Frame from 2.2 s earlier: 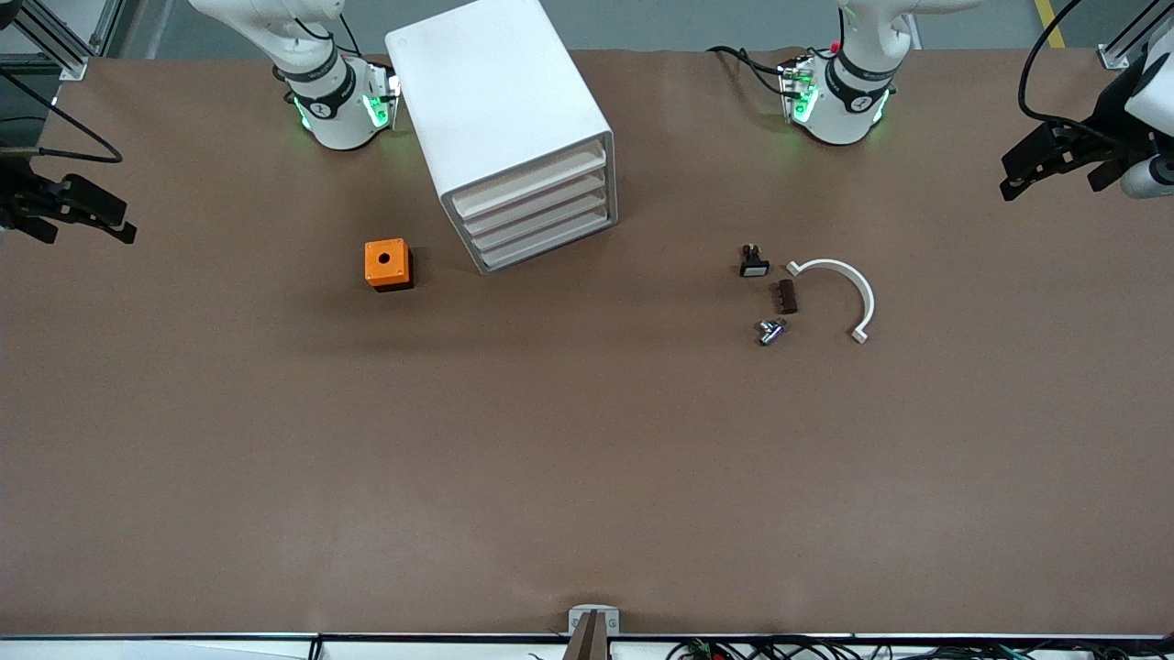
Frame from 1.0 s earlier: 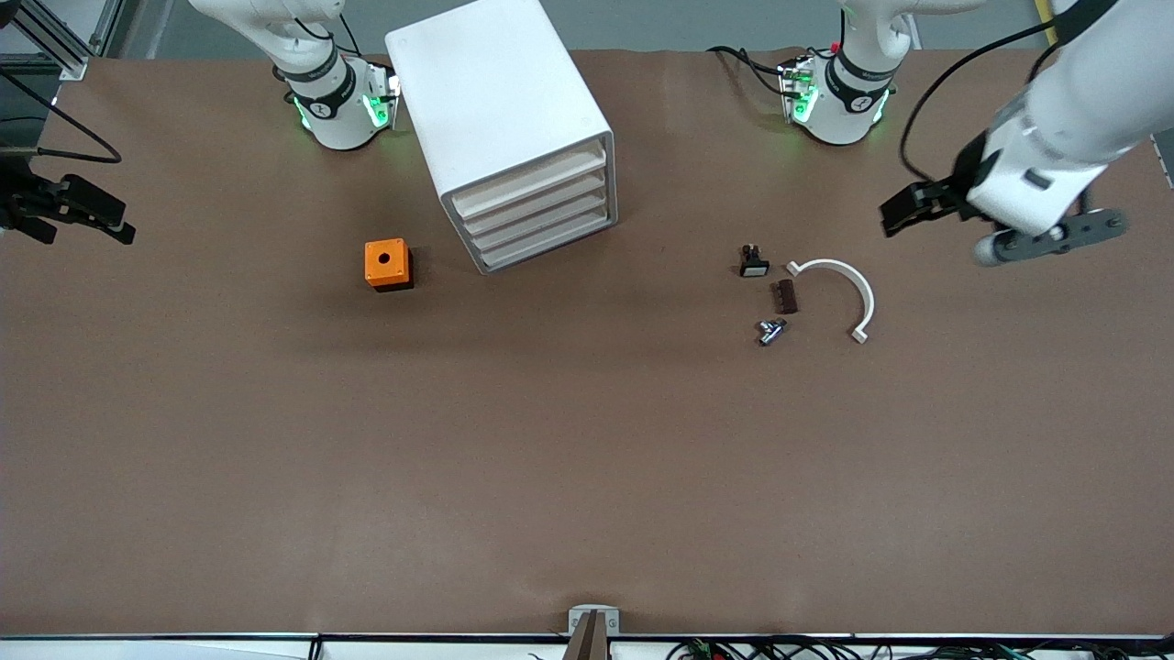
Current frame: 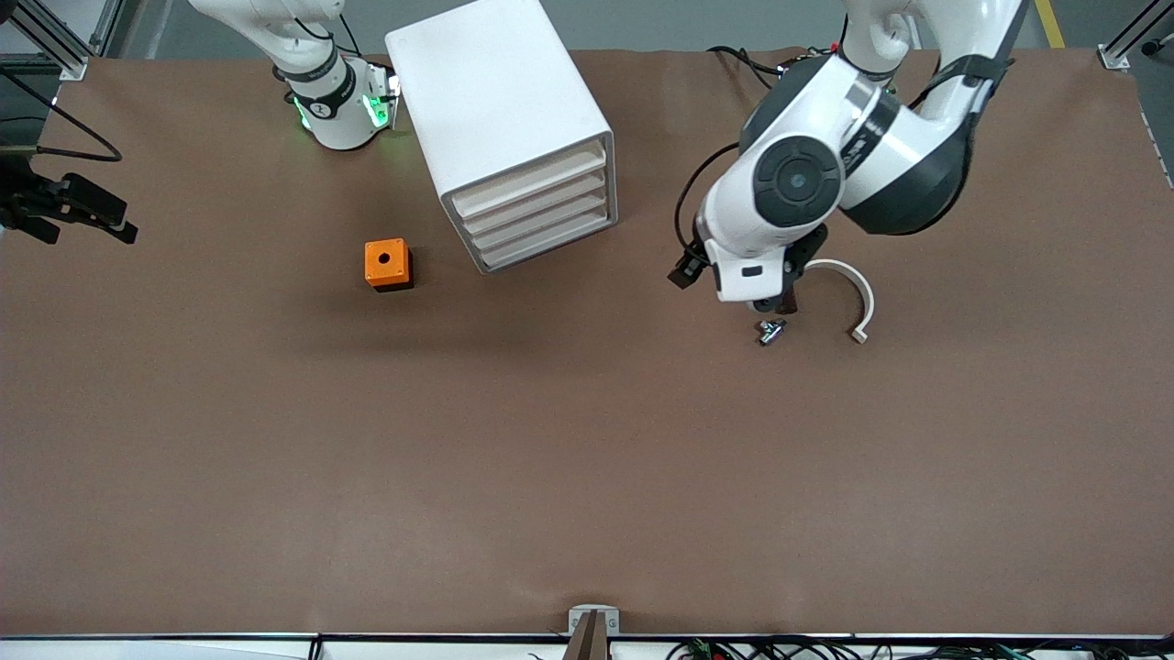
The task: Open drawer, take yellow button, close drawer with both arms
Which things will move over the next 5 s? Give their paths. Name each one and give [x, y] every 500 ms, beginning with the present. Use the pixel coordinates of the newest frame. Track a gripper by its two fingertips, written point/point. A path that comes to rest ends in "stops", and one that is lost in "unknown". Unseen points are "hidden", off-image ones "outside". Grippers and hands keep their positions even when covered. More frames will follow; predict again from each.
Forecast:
white top drawer: [497, 110] [497, 110] [497, 110] [497, 110] [497, 110] [497, 110] [500, 116] [524, 167] [534, 188] stops
robot's left gripper: [681, 267]/[718, 217] [641, 252]/[666, 199] [601, 236]/[619, 183] [580, 228]/[581, 190] [565, 207]/[559, 177] [555, 193]/[549, 168] [549, 179]/[547, 172] [572, 220]/[571, 213] [584, 256]/[581, 245] [612, 308]/[600, 267] [699, 383]/[690, 337]
robot's right gripper: [59, 237]/[131, 237] [59, 236]/[131, 236] [57, 238]/[130, 238] [48, 240]/[122, 241] [47, 240]/[122, 241] [47, 240]/[121, 242] [42, 240]/[117, 241] [43, 247]/[117, 249] [74, 300]/[141, 307] [241, 275]/[296, 305] [418, 199]/[464, 239]

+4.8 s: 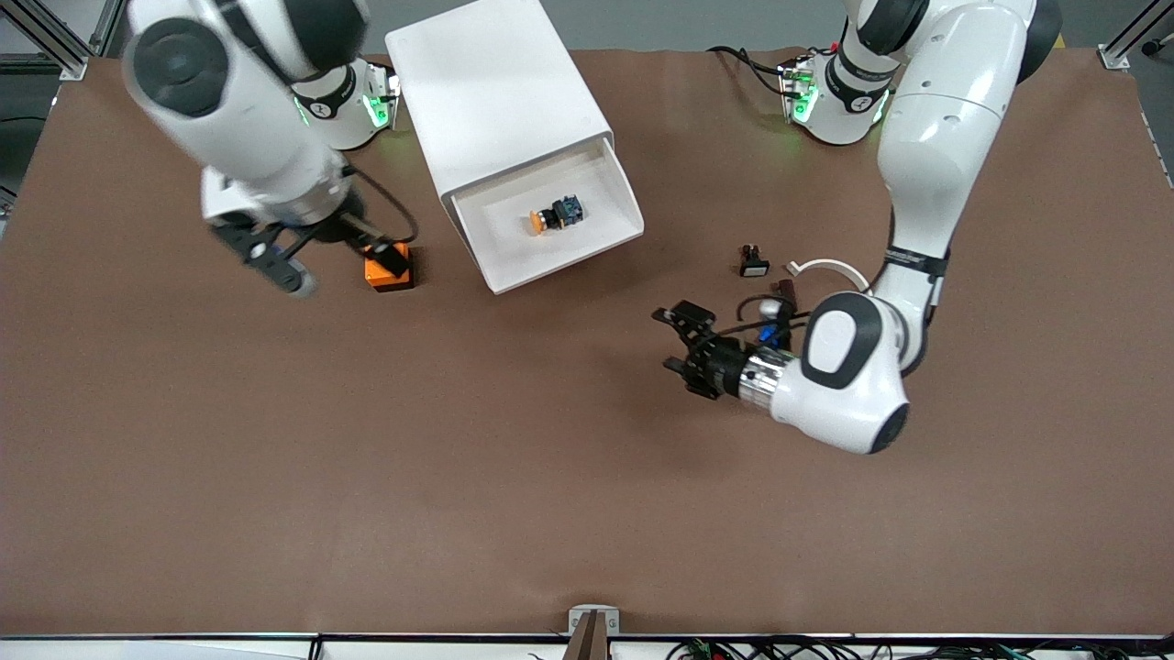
white top drawer: [534, 191] [534, 191] [534, 191] [534, 191] [534, 191] [534, 191] [534, 191] [532, 189] [500, 117] stops
yellow push button with black and blue body: [556, 214] [556, 214] [556, 214] [556, 214] [556, 215] [549, 220] [432, 261] [236, 359] [176, 414] [191, 421] [209, 426]
robot's left gripper: [663, 357]/[652, 313] [744, 408]/[737, 356] [799, 415]/[802, 357] [807, 410]/[830, 356] [750, 388]/[789, 346] [673, 375]/[719, 341] [597, 339]/[642, 309] [555, 297]/[598, 267] [521, 246]/[561, 214] [510, 220]/[549, 187] [524, 242]/[561, 206]
robot's right gripper: [345, 234]/[396, 271] [487, 180]/[527, 221] [540, 195]/[574, 234] [542, 198]/[575, 238] [552, 201]/[576, 231] [557, 210]/[571, 228] [447, 244]/[468, 262] [229, 345]/[254, 355] [172, 401]/[196, 404] [189, 418]/[215, 416] [163, 415]/[214, 413]

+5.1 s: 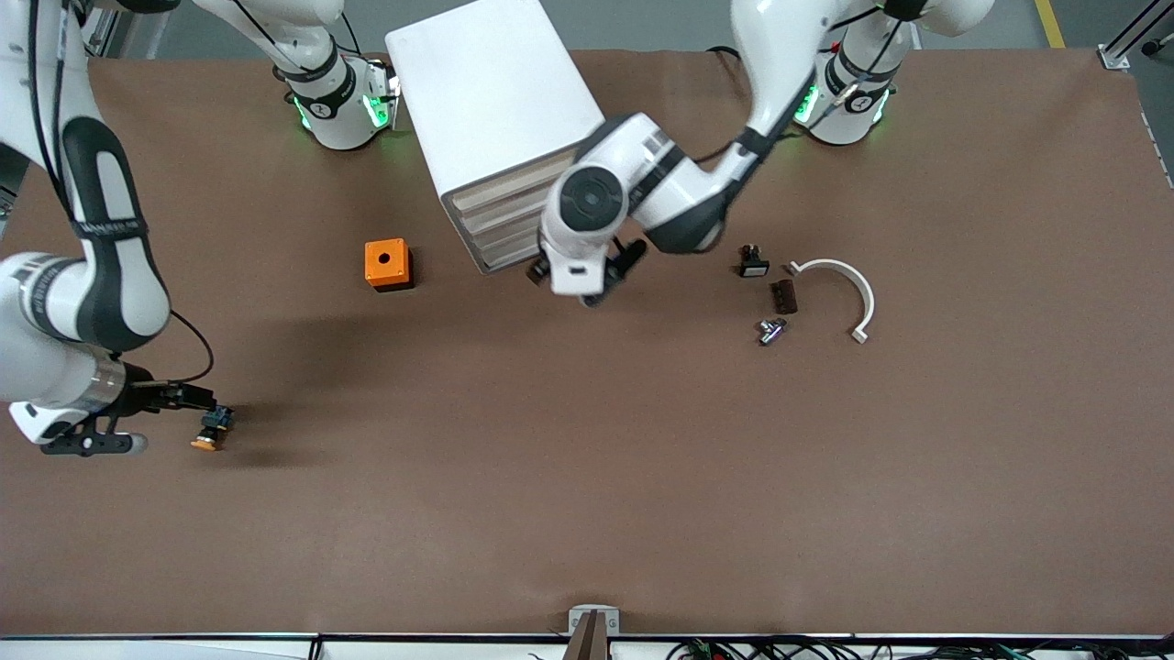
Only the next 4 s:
robot's left gripper: [542, 267]/[577, 229] [672, 372]/[710, 329] [819, 393]/[864, 353] [939, 338]/[1000, 313] [988, 251]/[1061, 238] [990, 213]/[1064, 202] [1002, 201]/[1079, 189] stops
robot's right gripper: [157, 407]/[208, 406] [136, 338]/[195, 341] [80, 279]/[149, 281] [56, 279]/[129, 280] [44, 263]/[120, 265] [53, 234]/[126, 234] [65, 226]/[136, 227] [60, 229]/[133, 229] [56, 232]/[130, 231]

